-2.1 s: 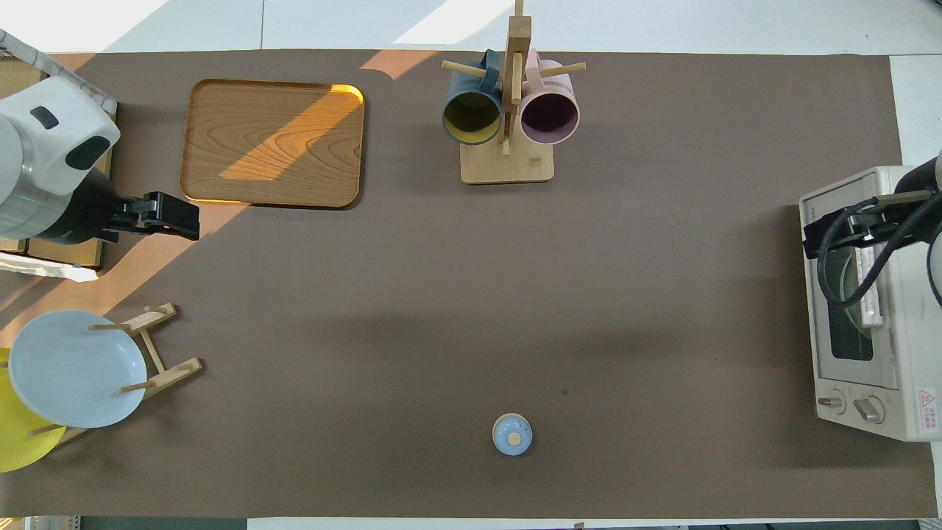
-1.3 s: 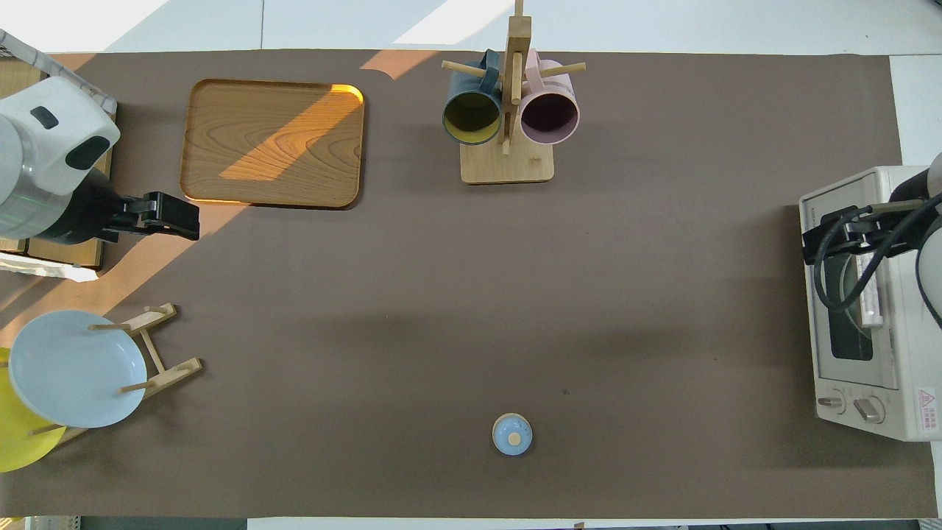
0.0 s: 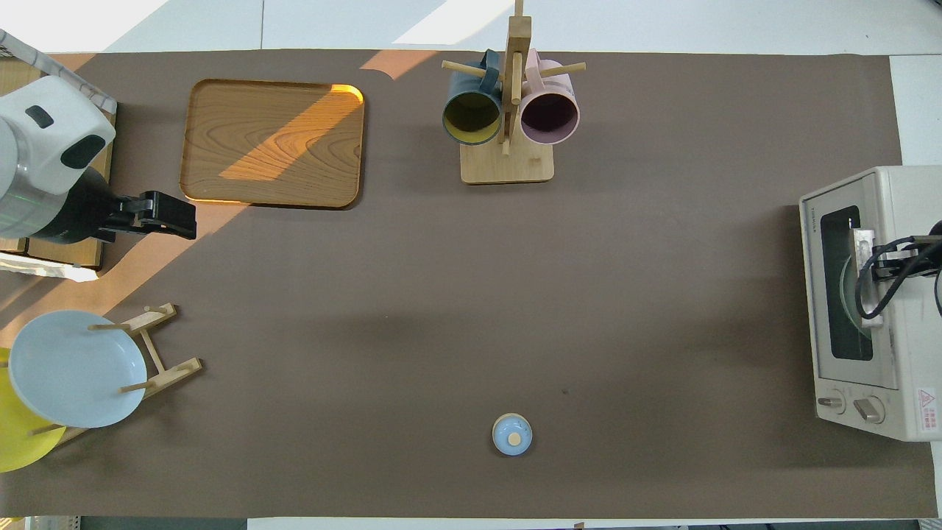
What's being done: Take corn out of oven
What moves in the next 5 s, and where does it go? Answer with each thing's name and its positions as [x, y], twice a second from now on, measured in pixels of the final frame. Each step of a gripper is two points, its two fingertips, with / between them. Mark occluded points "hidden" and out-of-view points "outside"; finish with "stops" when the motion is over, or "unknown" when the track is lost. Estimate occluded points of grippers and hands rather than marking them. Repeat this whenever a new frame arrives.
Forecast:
toaster oven door with glass window: [849, 281] [845, 281] [801, 284] [770, 287] stops
pale green plate: [885, 289] [885, 289] [885, 289] hidden hidden hidden hidden hidden [731, 268] [610, 273] [531, 286]
robot's left gripper: [187, 227]/[110, 231] [181, 224]/[104, 229] [180, 222]/[104, 227] [180, 222]/[104, 227] [180, 222]/[104, 227] [180, 220]/[104, 225] [182, 219]/[105, 224] [182, 218]/[106, 223] [190, 218]/[114, 221] [206, 210]/[130, 212] [212, 210]/[137, 212]
robot's right gripper: [882, 272]/[881, 272] [868, 273]/[867, 273] [772, 275]/[772, 275] [714, 280]/[714, 280] [709, 281]/[709, 281] [735, 278]/[723, 277] [797, 291]/[765, 290] [792, 290]/[786, 291] [681, 277]/[679, 277] [505, 285]/[503, 285] [466, 280]/[461, 279]

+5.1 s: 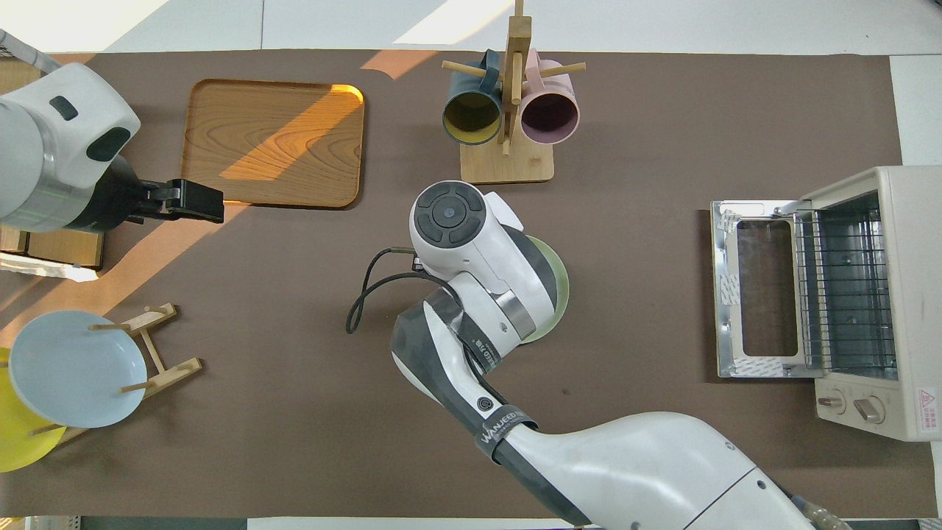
toaster oven door with glass window: [764, 289] [764, 289] [764, 289] [764, 289] [764, 289] [768, 288] [795, 285] [838, 281] [849, 281] stops
yellow corn cob: hidden hidden [517, 289] [517, 289] [517, 289] [517, 289] [517, 289] [515, 287] [479, 263] [366, 193] [276, 131]
robot's left gripper: [215, 210]/[140, 212] [252, 214]/[179, 214] [383, 224]/[315, 227] [528, 265]/[471, 270] [542, 265]/[489, 270] [539, 270]/[487, 276] [538, 272]/[487, 277] [533, 274]/[491, 277] [515, 259]/[484, 263] [368, 170]/[333, 175] [290, 116]/[258, 119]
robot's right gripper: [467, 276]/[458, 275] [542, 253]/[536, 253] [654, 267]/[654, 267] [693, 273]/[693, 273] [702, 276]/[701, 276] [710, 275]/[710, 275] [773, 266]/[772, 266] [857, 262]/[857, 262] [825, 255]/[824, 255] [859, 251]/[800, 256] [869, 246]/[794, 253]

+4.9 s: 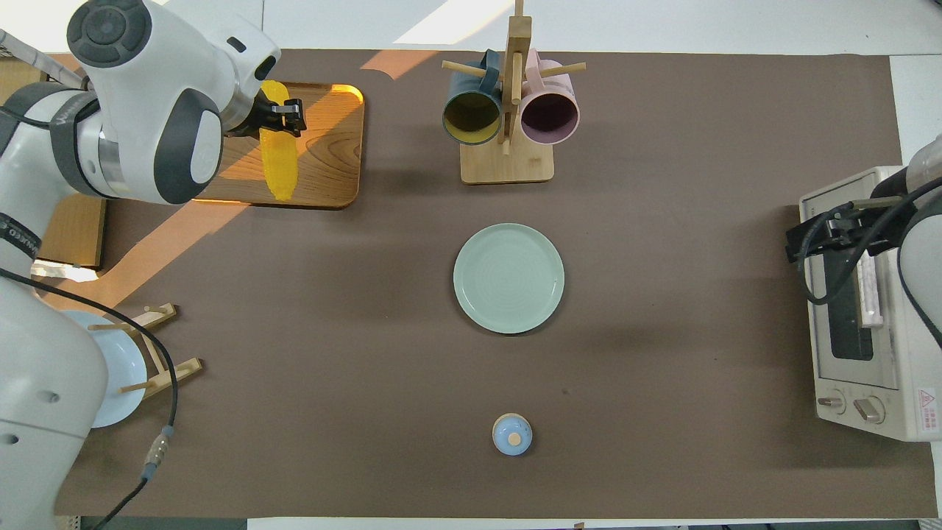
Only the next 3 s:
robot's left gripper: [292, 126]/[259, 130] [289, 113]/[259, 114] [298, 119]/[263, 119] [286, 104]/[231, 104] [217, 118]/[148, 120] [144, 191]/[61, 195] [154, 233]/[75, 239]
robot's right gripper: [869, 247]/[794, 254] [864, 255]/[790, 263] [863, 264]/[788, 272] [884, 251]/[807, 256] stops

